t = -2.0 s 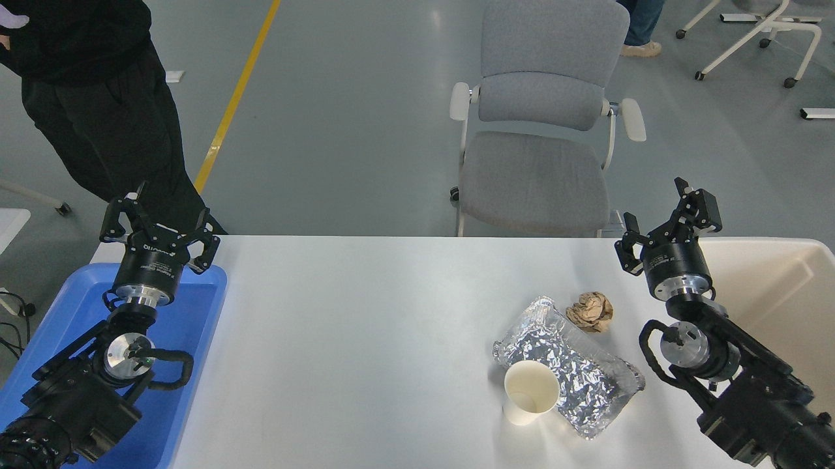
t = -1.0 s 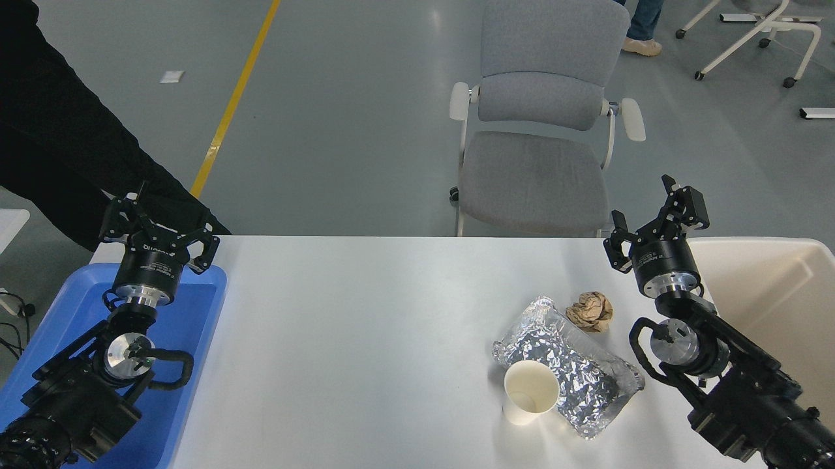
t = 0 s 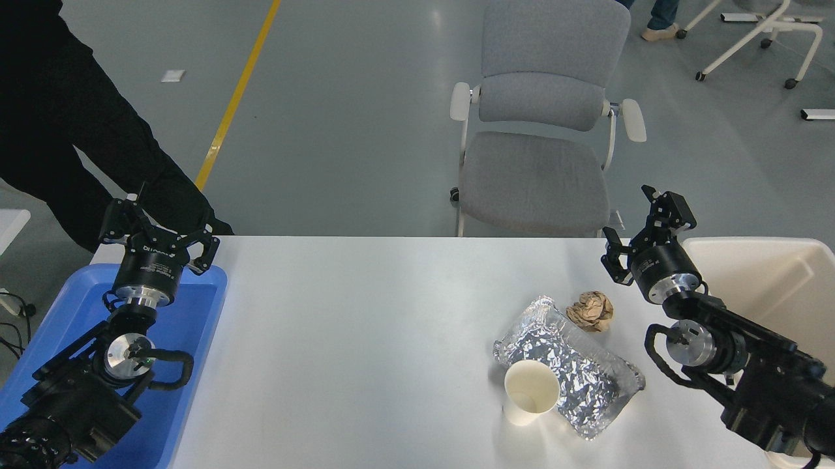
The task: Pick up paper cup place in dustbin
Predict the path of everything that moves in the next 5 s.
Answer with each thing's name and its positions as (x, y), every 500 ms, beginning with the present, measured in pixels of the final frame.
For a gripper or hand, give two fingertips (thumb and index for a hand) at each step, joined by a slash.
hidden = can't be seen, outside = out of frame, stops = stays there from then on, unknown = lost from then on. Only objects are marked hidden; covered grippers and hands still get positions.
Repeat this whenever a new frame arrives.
grey office chair: (543, 128) (543, 128) (543, 128) (543, 128) (543, 128) (543, 128) (582, 121) (631, 121) (693, 122) (743, 135) (769, 143)
human hand on the left: outside (12, 13)/(4, 22) (40, 23)/(31, 29) (137, 28)/(139, 36) outside outside outside outside outside outside outside
human hand on the right: outside outside (185, 33)/(184, 51) (256, 21)/(257, 34) (389, 1)/(394, 8) (505, 14)/(512, 23) (573, 4)/(579, 13) (655, 15)/(663, 24) (736, 24)/(742, 35) (784, 42)/(795, 51) outside
robot's right gripper: (641, 188)/(606, 227) (630, 193)/(615, 238) (586, 196)/(600, 238) (505, 229)/(541, 261) (516, 278)/(576, 283) (526, 270)/(594, 267) (563, 235)/(637, 234) (551, 301)/(618, 298) (538, 359)/(598, 354) (535, 380)/(593, 376) (538, 389)/(577, 388)

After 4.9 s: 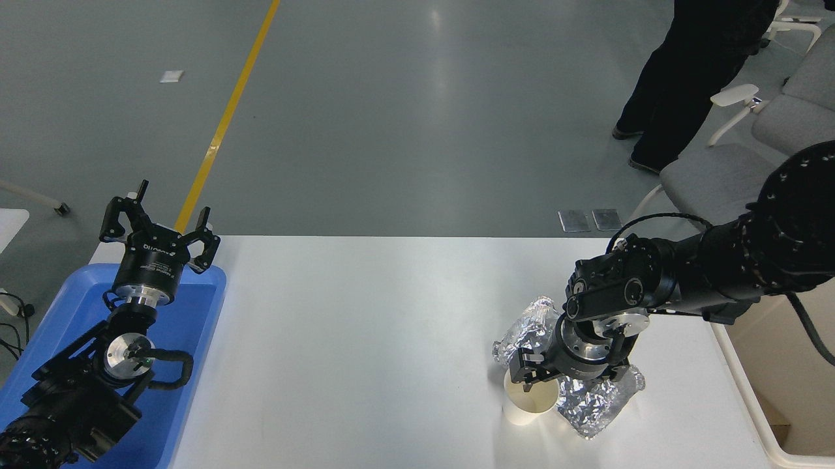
white paper cup: (530, 392) (530, 392) (526, 391) (521, 360) (528, 288) (571, 224) (679, 217) (804, 249) hidden hidden (819, 334)
robot's right gripper: (535, 387)/(584, 387) (551, 390)/(556, 391) (550, 395)/(550, 395) (549, 385)/(549, 385) (562, 292)/(562, 292) (592, 234)/(592, 234) (719, 228)/(719, 228) outside outside outside outside

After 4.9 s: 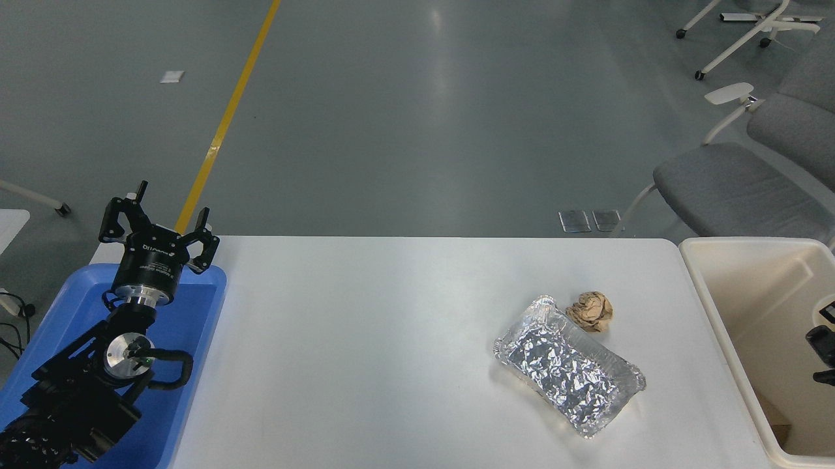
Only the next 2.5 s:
white paper cup: (828, 322) (781, 385) hidden hidden hidden hidden
robot's right gripper: outside outside outside (813, 317)/outside (729, 301)/(787, 342) (655, 221)/(724, 242)

